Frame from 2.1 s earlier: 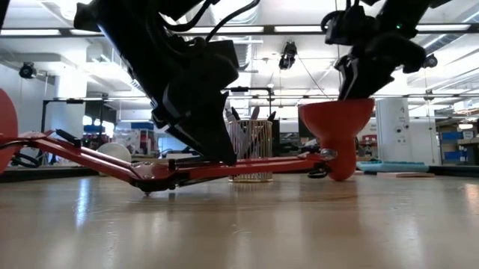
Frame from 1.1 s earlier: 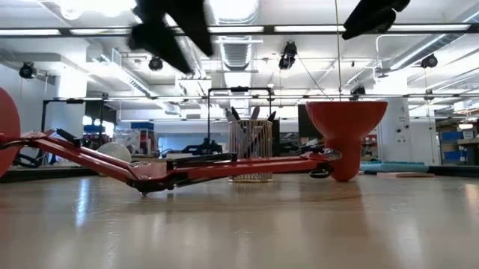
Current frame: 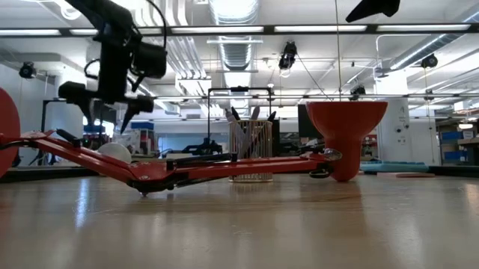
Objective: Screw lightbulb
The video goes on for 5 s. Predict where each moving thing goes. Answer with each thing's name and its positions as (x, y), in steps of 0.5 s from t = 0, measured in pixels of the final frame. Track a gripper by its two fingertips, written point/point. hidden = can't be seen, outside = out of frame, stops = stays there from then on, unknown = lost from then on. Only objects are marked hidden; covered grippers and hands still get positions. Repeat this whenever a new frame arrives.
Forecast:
white light bulb: (114, 159) (114, 159) (115, 159) (138, 158) (202, 92) (263, 68) (321, 58) (353, 66) (353, 72) (356, 79) (359, 82)
robot's left gripper: (93, 130)/(120, 134) (95, 159)/(120, 164) (100, 171)/(123, 176) (122, 173)/(133, 175) (204, 115)/(213, 111) (283, 49)/(296, 41) (355, 53)/(373, 46) (353, 78)/(369, 75) (355, 81)/(371, 79) (358, 90)/(376, 89) (351, 99)/(376, 100)
robot's right gripper: outside/(350, 20) (351, 4)/(356, 27) (346, 7)/(353, 30) (338, 3)/(344, 23) outside/(350, 2) outside outside outside/(353, 20) (356, 25)/(355, 45) (357, 41)/(351, 57) (352, 58)/(346, 70)

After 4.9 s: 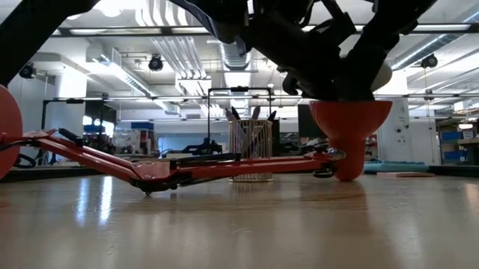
white light bulb: (359, 82) (359, 80) (356, 83) (354, 90) (355, 97) (353, 97) (352, 98) stops
robot's left gripper: (351, 99)/(374, 100) (349, 92)/(375, 91) (346, 100)/(372, 100) (339, 102)/(359, 104) (312, 85)/(327, 85) (312, 56)/(334, 46) (318, 78)/(341, 72) (318, 78)/(341, 73) (305, 65)/(325, 57) (320, 60)/(331, 53) (326, 75)/(326, 75)
robot's right gripper: (353, 56)/(346, 69) (350, 50)/(343, 63) (350, 65)/(341, 72) (344, 61)/(335, 71) (342, 66)/(334, 76) (341, 61)/(333, 73) (353, 36)/(344, 52) (379, 69)/(386, 79) (385, 84)/(388, 86) (377, 89)/(378, 89) (363, 100)/(363, 100)

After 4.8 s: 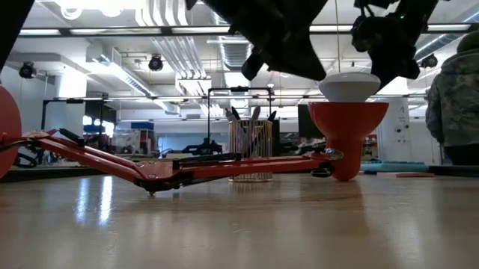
white light bulb: (349, 99) (349, 99) (349, 99) (349, 99) (349, 99) (348, 99) (348, 99) (348, 99) (347, 99) (344, 100) (335, 104)
robot's left gripper: (324, 77)/(324, 76) (326, 76)/(326, 76) (329, 89)/(329, 89) (322, 94)/(322, 94) (308, 98)/(308, 98) (319, 82)/(319, 82) (326, 85)/(326, 85) (305, 102)/(305, 102) (334, 86)/(334, 86) (331, 99)/(331, 99) (311, 96)/(311, 96)
robot's right gripper: (368, 95)/(368, 95) (360, 96)/(360, 96) (365, 95)/(365, 95) (368, 93)/(368, 93) (390, 87)/(390, 87) (363, 94)/(363, 94) (368, 93)/(368, 93) (384, 82)/(384, 82) (372, 93)/(372, 93) (371, 94)/(371, 94) (365, 90)/(365, 90)

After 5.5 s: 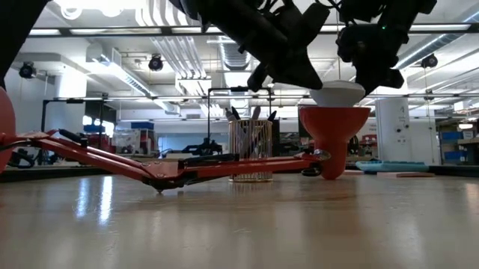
robot's left gripper: (320, 89)/(320, 89) (304, 97)/(304, 97) (325, 93)/(325, 93) (311, 104)/(311, 104) (315, 93)/(315, 93) (314, 99)/(314, 99) (310, 87)/(310, 87) (323, 97)/(323, 97) (300, 103)/(300, 103) (320, 105)/(320, 105) (311, 109)/(311, 109)
robot's right gripper: (355, 99)/(355, 99) (373, 90)/(373, 90) (354, 97)/(354, 97) (370, 89)/(370, 89) (359, 94)/(359, 94) (368, 92)/(368, 92) (369, 98)/(369, 98) (363, 100)/(363, 100) (376, 91)/(376, 91) (346, 105)/(346, 105) (360, 102)/(360, 102)

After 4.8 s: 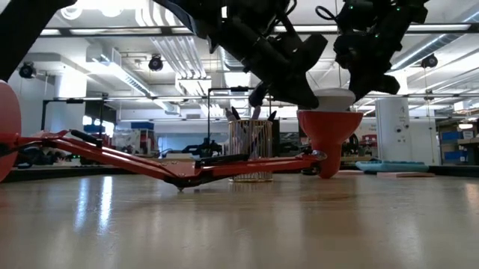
robot's left gripper: (317, 106)/(317, 106) (301, 103)/(301, 103) (308, 100)/(308, 100) (287, 105)/(287, 105) (308, 103)/(308, 103) (294, 93)/(294, 93) (319, 93)/(319, 93) (317, 97)/(317, 97) (285, 77)/(285, 77) outside outside
robot's right gripper: (348, 103)/(348, 103) (364, 95)/(364, 95) (347, 101)/(347, 101) (362, 93)/(362, 93) (350, 103)/(350, 103) (359, 82)/(359, 82) (342, 90)/(342, 90) (337, 103)/(337, 103) (366, 61)/(366, 61) outside outside

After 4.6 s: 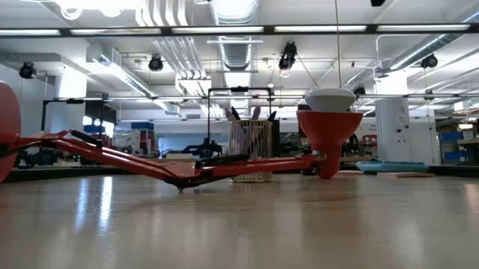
robot's left gripper: outside outside outside outside (266, 20)/(266, 20) (293, 70)/(293, 70) (327, 94)/(327, 94) (320, 111)/(320, 111) (305, 111)/(305, 111) (298, 92)/(298, 92) (304, 106)/(304, 106)
robot's right gripper: outside outside (332, 7)/(332, 7) (372, 38)/(374, 39) (362, 57)/(362, 57) (341, 84)/(341, 84) (346, 98)/(346, 98) (340, 106)/(340, 106) (352, 97)/(352, 97) (344, 97)/(344, 97) (340, 102)/(340, 102)

